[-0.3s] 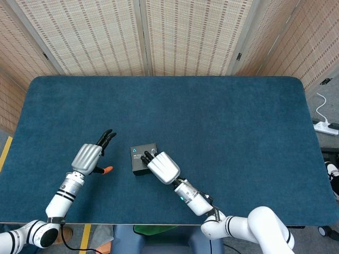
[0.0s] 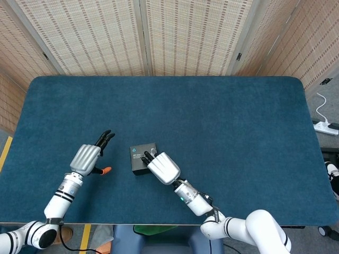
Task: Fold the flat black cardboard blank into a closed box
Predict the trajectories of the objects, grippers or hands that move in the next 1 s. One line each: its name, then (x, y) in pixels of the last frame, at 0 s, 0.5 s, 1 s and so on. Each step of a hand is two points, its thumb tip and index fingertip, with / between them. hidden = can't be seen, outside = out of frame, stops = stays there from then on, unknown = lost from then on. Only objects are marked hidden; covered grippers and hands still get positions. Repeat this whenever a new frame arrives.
left robot hand: (111, 168)/(114, 134) (97, 163)/(99, 129) (66, 170)/(60, 137)
right robot hand: (151, 170)/(141, 158) (163, 166)/(151, 147) (236, 158)/(230, 132)

